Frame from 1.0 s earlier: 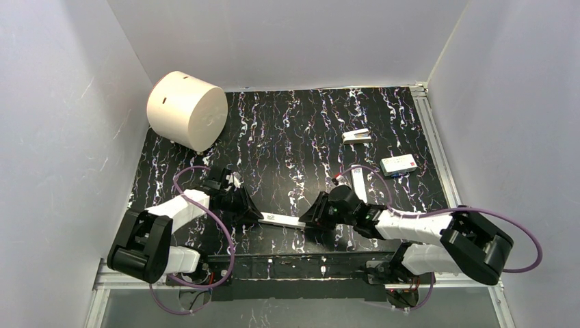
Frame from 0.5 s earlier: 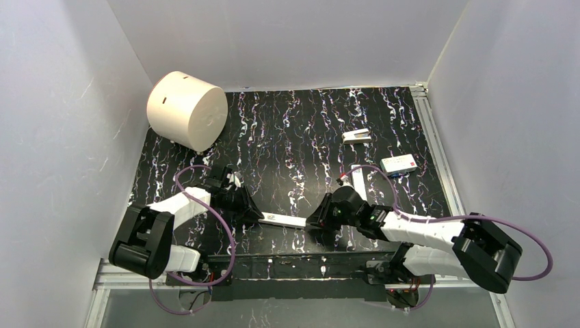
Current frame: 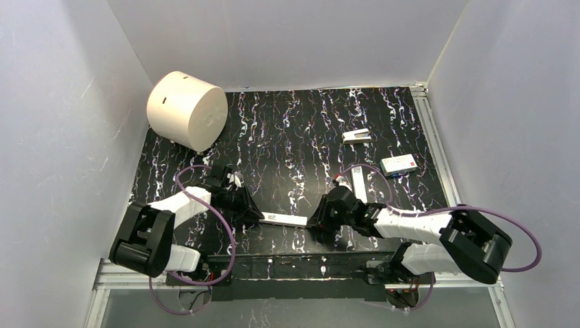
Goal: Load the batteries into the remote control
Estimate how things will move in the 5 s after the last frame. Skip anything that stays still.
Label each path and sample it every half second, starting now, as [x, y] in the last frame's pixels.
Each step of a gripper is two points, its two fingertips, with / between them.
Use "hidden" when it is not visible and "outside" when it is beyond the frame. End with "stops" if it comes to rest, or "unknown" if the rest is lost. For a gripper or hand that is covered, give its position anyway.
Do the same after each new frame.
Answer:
left gripper: [259, 222]/[264, 216] [260, 222]/[264, 217] [260, 222]/[264, 217] [260, 222]/[264, 217] [260, 222]/[264, 217] [259, 225]/[264, 218] [260, 234]/[266, 228] [259, 236]/[265, 231] [255, 216]/[260, 209] [241, 197]/[252, 191] [202, 215]/[212, 193]
right gripper: [311, 229]/[308, 222] [311, 225]/[307, 217] [309, 224]/[305, 217] [308, 224]/[305, 217] [307, 224]/[304, 217] [304, 218]/[301, 210] [297, 205]/[293, 198] [301, 215]/[297, 207] [302, 231]/[299, 224] [322, 205]/[319, 192] [384, 189]/[381, 166]

